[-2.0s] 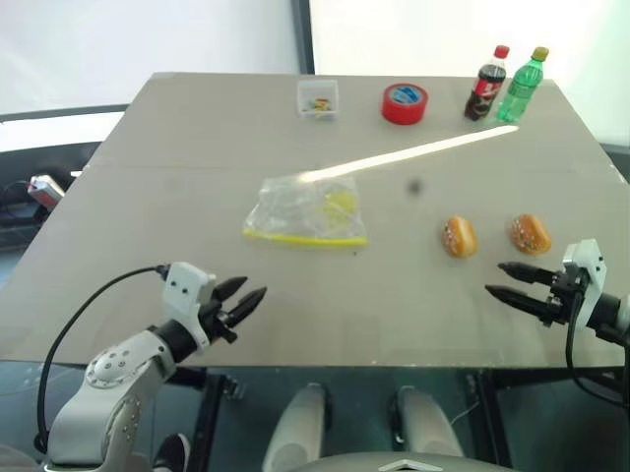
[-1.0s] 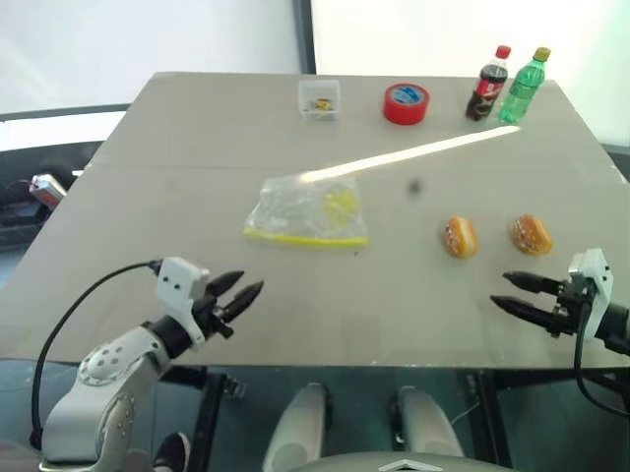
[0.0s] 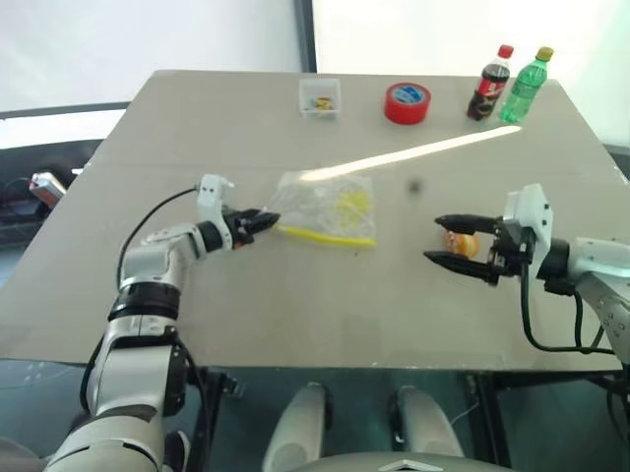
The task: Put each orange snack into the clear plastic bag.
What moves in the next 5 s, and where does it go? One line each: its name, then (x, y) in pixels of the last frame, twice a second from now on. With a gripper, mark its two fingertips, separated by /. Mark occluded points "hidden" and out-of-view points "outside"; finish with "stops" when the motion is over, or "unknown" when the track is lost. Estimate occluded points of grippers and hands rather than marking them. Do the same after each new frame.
clear plastic bag with yellow zip: (325, 207) (333, 203) (343, 219) (338, 215) (334, 210) (330, 206) (329, 204) stops
left gripper: (263, 210)/(281, 215) (280, 224)/(283, 227) (297, 250)/(301, 253) (293, 232)/(300, 238) (288, 214)/(298, 222) (297, 223)/(306, 234) (294, 229)/(303, 240) (299, 232)/(304, 240) (302, 232)/(305, 236) stops
right gripper: (434, 220)/(423, 254) (424, 223)/(413, 255) (386, 231)/(378, 259) (384, 224)/(379, 243) (382, 217)/(380, 227) (379, 212)/(378, 216) (377, 209)/(376, 213) (375, 208)/(374, 212) (373, 208)/(372, 212) (378, 197)/(367, 224) (369, 206)/(364, 220)

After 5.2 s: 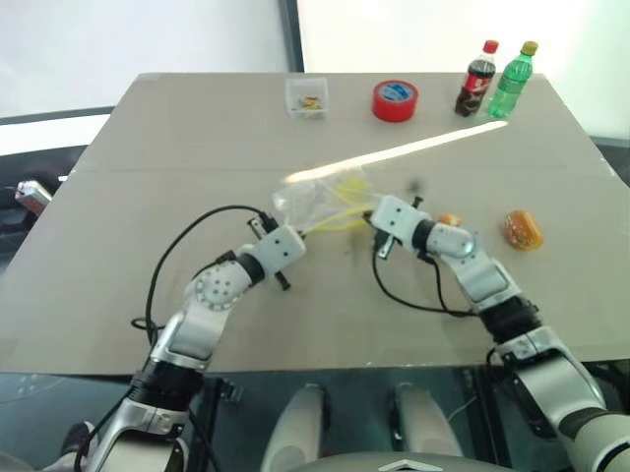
clear plastic bag with yellow zip: (326, 201) (332, 197) (335, 196) (336, 199) (337, 198) (341, 198) (345, 198) (344, 196) (337, 191) (330, 187) (342, 194)
orange bun snack: (454, 234) (454, 234) (454, 234) (454, 234) (453, 234) (430, 231) (388, 227) (372, 223) (354, 206) (336, 189) (333, 196)
left gripper: (302, 232)/(305, 235) (315, 230)/(318, 233) (315, 227)/(318, 230) (312, 226)/(315, 229) (312, 226)/(315, 229) (315, 227)/(318, 230) (320, 226)/(323, 229) (325, 226)/(328, 229) (328, 229)/(331, 232) stops
right gripper: (364, 212)/(362, 216) (354, 195)/(348, 214) (369, 189)/(352, 229) (418, 212)/(394, 244) (459, 224)/(435, 239) (435, 223)/(422, 233) (394, 218)/(380, 227) (374, 215)/(359, 220) (354, 199)/(342, 206) (335, 184)/(325, 192) (365, 200)/(350, 218)

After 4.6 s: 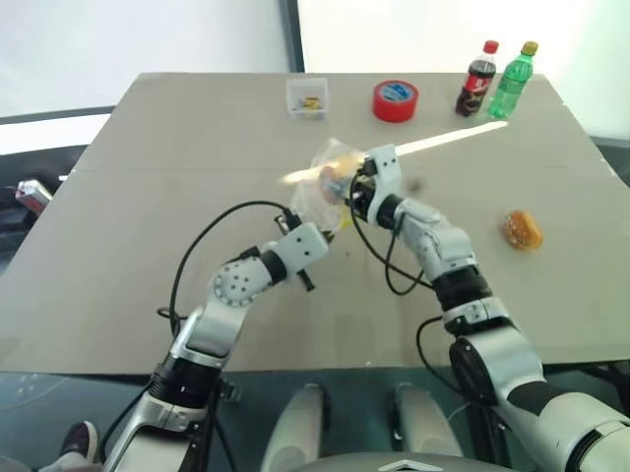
clear plastic bag with yellow zip: (330, 185) (345, 197) (352, 204) (355, 204) (355, 204) (357, 202) (361, 210) (359, 212) (365, 213) (368, 213) (381, 206)
orange bun snack: (334, 185) (333, 198) (336, 203) (338, 202) (339, 202) (340, 204) (347, 211) (348, 215) (346, 215) (349, 215) (364, 213)
orange bun snack: (523, 230) (523, 230) (523, 230) (527, 228) (467, 220) (409, 225) (393, 223) (380, 212) (377, 214) (380, 215) (394, 212)
left gripper: (332, 232)/(335, 235) (330, 230)/(333, 233) (328, 230)/(331, 233) (329, 232)/(331, 234) (329, 232)/(332, 235) (336, 233)/(339, 236) (345, 239)/(347, 243) (352, 240)/(354, 244) (350, 241)/(352, 245) (349, 240)/(351, 244) (350, 221)/(352, 225)
right gripper: (334, 179)/(323, 188) (372, 205)/(357, 225) (508, 202)/(480, 223) (523, 211)/(506, 230) (471, 211)/(455, 226) (413, 217)/(398, 230) (395, 218)/(382, 228) (385, 206)/(367, 229) (423, 219)/(407, 247) (426, 202)/(418, 227) (443, 188)/(435, 212)

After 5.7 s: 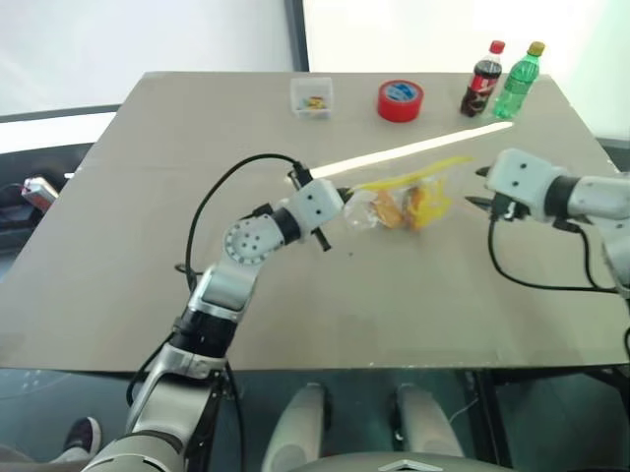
left gripper: (351, 189)/(353, 193) (360, 177)/(362, 181) (364, 188)/(365, 192) (364, 186)/(365, 190) (363, 185)/(364, 189) (365, 185)/(366, 189) stops
right gripper: (475, 172)/(465, 198) (411, 167)/(408, 199) (379, 172)/(376, 196) (376, 180)/(376, 187) (374, 182)/(374, 187) (375, 180)/(374, 185) (374, 180)/(373, 186) (372, 179)/(371, 188) (373, 179)/(372, 186) (377, 177)/(377, 183) (381, 176)/(381, 182)

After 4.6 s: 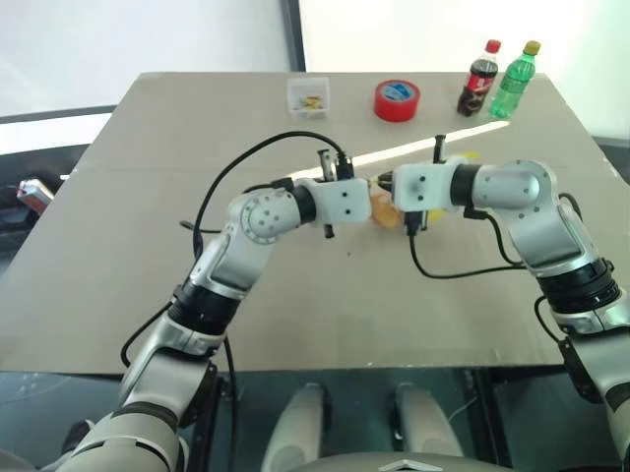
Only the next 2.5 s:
clear plastic bag with yellow zip: (414, 192) (413, 191) (411, 191) (406, 201) (399, 213) (393, 225)
orange bun snack: (386, 209) (386, 210) (386, 212) (381, 213) (374, 212) (368, 211)
left gripper: (369, 182)/(370, 186) (369, 183)/(370, 187) (369, 183)/(370, 187) (360, 199)/(366, 210) (348, 219)/(360, 239) (337, 239)/(354, 267)
right gripper: (378, 177)/(378, 183) (382, 176)/(382, 182) (411, 169)/(411, 174) (440, 188)/(437, 200) (455, 217)/(449, 238) (471, 246)/(461, 275)

